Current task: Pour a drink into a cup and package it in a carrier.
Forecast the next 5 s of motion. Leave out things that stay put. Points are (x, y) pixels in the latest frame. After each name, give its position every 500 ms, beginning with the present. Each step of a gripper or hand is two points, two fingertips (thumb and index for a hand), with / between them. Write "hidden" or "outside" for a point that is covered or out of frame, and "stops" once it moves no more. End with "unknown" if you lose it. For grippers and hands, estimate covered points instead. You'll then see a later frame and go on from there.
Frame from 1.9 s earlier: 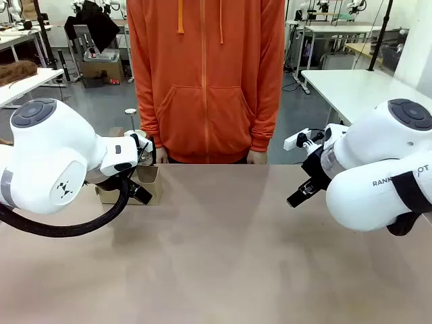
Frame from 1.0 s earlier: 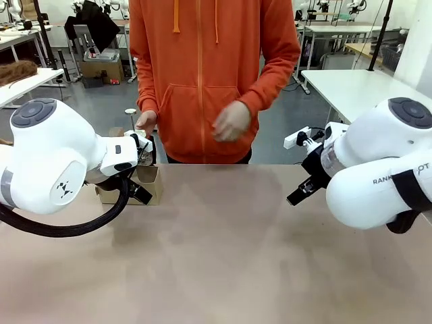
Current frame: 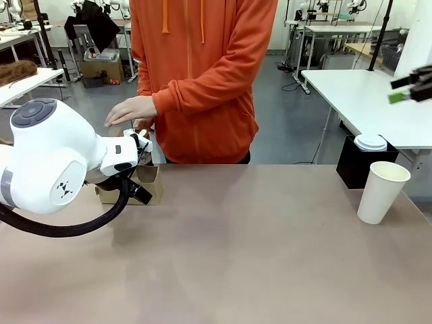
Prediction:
glass French press: (138, 148) (138, 148) (138, 148) (138, 148) (138, 148) (146, 144) (154, 140) (168, 113) (165, 100) (159, 103) (160, 107)
tall white paper cup: (382, 192) (382, 192) (382, 192) (382, 192) (382, 192) (382, 192) (382, 192) (380, 192) (378, 193) (377, 193) (378, 179)
hand on the left: (136, 127)/(142, 136) (136, 128)/(142, 137) (136, 129)/(142, 137) (136, 130)/(142, 138) (136, 130)/(142, 138) (142, 124)/(148, 133) (147, 119)/(153, 128) (163, 92)/(168, 102) (158, 77)/(164, 88) (151, 78)/(158, 90) (152, 82)/(159, 93)
hand on the right: (120, 119)/(105, 124) (119, 124)/(103, 129) (122, 131)/(107, 134) (125, 130)/(112, 135) (121, 121)/(113, 133) (131, 117)/(121, 126) (142, 114)/(129, 119) (161, 83)/(148, 83) (161, 68)/(147, 66) (156, 70)/(142, 70) (156, 74)/(142, 74)
robot's right gripper: (387, 86)/(384, 98) (419, 129)/(421, 140) (412, 139)/(417, 149) (414, 143)/(417, 153) (420, 154)/(421, 168) (405, 173)/(409, 189) (393, 179)/(399, 195) (378, 181)/(385, 197) (363, 185)/(370, 201) (362, 186)/(366, 198) (362, 177)/(366, 190)

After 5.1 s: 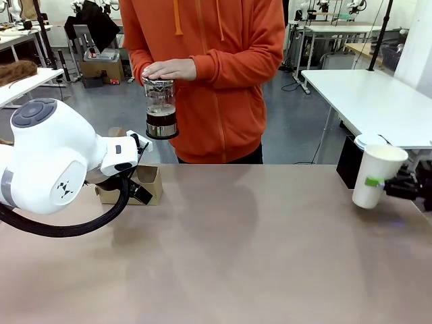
glass French press: (161, 108) (168, 108) (191, 104) (218, 107) (241, 109) (250, 109) (253, 109) (254, 108) (255, 106) (257, 106) (253, 109)
tall white paper cup: (378, 176) (321, 131) (277, 145) stops
hand on the left: (153, 83)/(159, 94) (160, 82)/(166, 94) (184, 80)/(182, 96) (208, 82)/(206, 97) (236, 83)/(232, 96) (257, 85)/(248, 94) (264, 84)/(256, 92) (267, 83)/(260, 90) (272, 83)/(266, 90) (275, 84)/(269, 91) (266, 85)/(259, 93)
hand on the right: (156, 74)/(142, 74) (164, 75)/(151, 76) (192, 71)/(180, 70) (220, 71)/(217, 72) (242, 71)/(253, 78) (260, 77)/(277, 90) (265, 79)/(284, 95) (266, 79)/(287, 98) (269, 80)/(289, 101) (271, 82)/(290, 104) (263, 80)/(285, 97)
robot's right gripper: (362, 169)/(364, 181) (315, 126)/(309, 134) (272, 140)/(263, 147) stops

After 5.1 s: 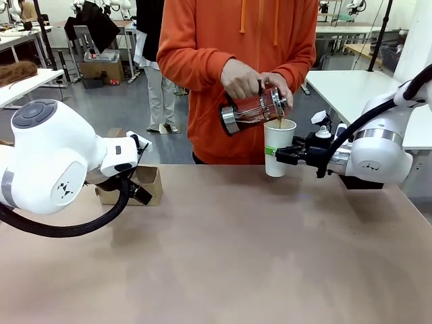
glass French press: (252, 110) (241, 122) (173, 136) (138, 148) stops
hand on the left: (264, 85)/(257, 94) (230, 95)/(227, 109) (168, 113)/(169, 124) (143, 129)/(144, 138) (145, 136)/(146, 144) (174, 162)/(168, 169) (186, 164)/(181, 172) (205, 153)/(208, 161) (226, 145)/(232, 162) (247, 139)/(256, 166) (264, 134)/(274, 169)
hand on the right: (261, 79)/(284, 95) (232, 82)/(244, 87) (175, 107)/(162, 109) (141, 125)/(125, 127) (158, 128)/(145, 133) (250, 136)/(253, 143) (300, 132)/(309, 133) (343, 126)/(353, 135) (324, 122)/(334, 134) (289, 119)/(299, 131) (262, 119)/(271, 131)

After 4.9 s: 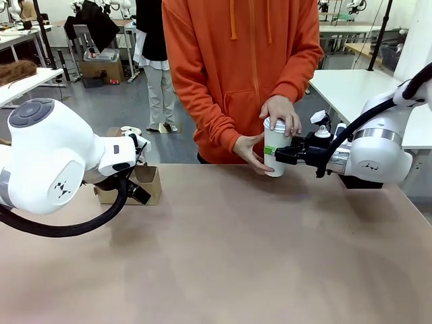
glass French press: (134, 149) (134, 149) (134, 149) (134, 149) (134, 149) (145, 147) (163, 144) (233, 136) (291, 125) (311, 104) (319, 90)
tall white paper cup: (277, 148) (277, 148) (277, 148) (277, 148) (279, 136) (283, 109) (288, 73) (288, 67) stops
white plastic cup lid: (279, 124) (280, 126) (280, 126) (280, 126) (283, 112) (287, 80) (293, 35) (293, 27) stops
hand on the left: (264, 134)/(274, 170) (260, 135)/(268, 168) (252, 139)/(256, 168) (194, 155)/(192, 163) (149, 136)/(152, 144) (143, 124)/(146, 133) (163, 117)/(162, 126) (225, 114)/(222, 124) (282, 116)/(280, 125) (304, 100)/(301, 108) (313, 88)/(309, 96)
hand on the right: (261, 117)/(272, 129) (270, 117)/(278, 127) (281, 108)/(294, 118) outside (262, 159)/(265, 164) (265, 157)/(267, 162) (270, 153)/(270, 159) (277, 141)/(280, 147) outside outside outside
robot's left gripper: (147, 202)/(125, 188) (147, 202)/(125, 188) (147, 202)/(125, 188) (147, 202)/(125, 188) (147, 202)/(125, 188) (148, 202)/(125, 188) (148, 202)/(125, 188) (148, 202)/(125, 188) (148, 202)/(125, 188) (134, 186)/(109, 174) (115, 142)/(84, 135)
robot's right gripper: (273, 142)/(264, 150) (273, 143)/(265, 151) (273, 144)/(264, 151) (272, 143)/(264, 151) (272, 143)/(264, 150) (278, 86)/(268, 93) (279, 61)/(267, 69) stops

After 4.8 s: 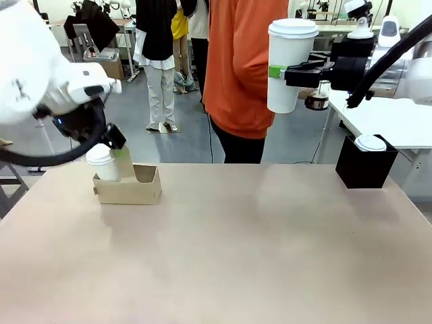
brown cardboard cup carrier: (128, 180) (128, 180) (128, 180) (128, 180) (128, 180) (128, 180) (129, 166) (169, 167) (186, 192) (203, 217) (209, 227)
short white lidded cup: (107, 167) (107, 167) (107, 167) (107, 167) (107, 167) (107, 167) (107, 153) (145, 152) (163, 178) (182, 205) (189, 215)
robot's left gripper: (122, 158)/(93, 149) (120, 137)/(90, 132) (128, 140)/(115, 139) (119, 141)/(115, 141) (120, 142)/(119, 142) (121, 142)/(120, 142) (123, 125)/(122, 125) (161, 119)/(160, 119) (202, 152)/(201, 152) (212, 183)/(211, 183) (212, 187)/(211, 187)

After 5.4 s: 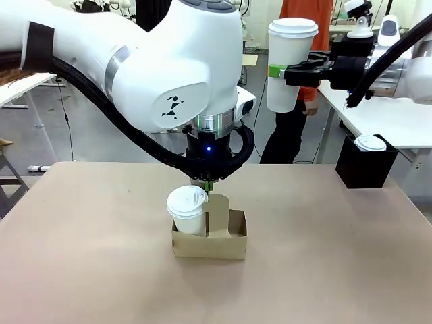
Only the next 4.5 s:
tall white paper cup: (288, 67) (283, 76) (275, 99) (268, 122) (259, 142) (250, 158) (239, 177) (236, 185) (237, 200) (237, 209)
white plastic cup lid: (293, 28) (288, 38) (279, 64) (271, 89) (262, 110) (252, 125) (241, 145) (237, 154) (237, 171) (237, 183)
hand on the left: outside outside outside outside (199, 102)/(195, 106) (199, 108)/(195, 112) (200, 118)/(197, 122) (184, 134)/(180, 138) (180, 142)/(177, 146) (203, 149)/(199, 153)
hand on the right: (303, 113)/(310, 115) outside outside outside (254, 101)/(257, 106) (252, 109)/(256, 113) (260, 105)/(262, 107) (253, 110)/(255, 113) (259, 128)/(260, 132) (280, 151)/(283, 156)
robot's left gripper: (216, 187)/(208, 186) (227, 167)/(206, 166) (203, 130)/(171, 129) (136, 140)/(123, 128) (136, 148)/(125, 134) (111, 160)/(107, 144) (64, 180)/(72, 158) stops
robot's right gripper: (280, 62)/(268, 71) (274, 71)/(265, 79) (254, 106)/(253, 113) (249, 129)/(253, 140) (250, 130)/(253, 141) (233, 152)/(241, 165) (221, 171)/(233, 184) (217, 179)/(229, 193) (219, 194)/(231, 207) (220, 208)/(234, 222)

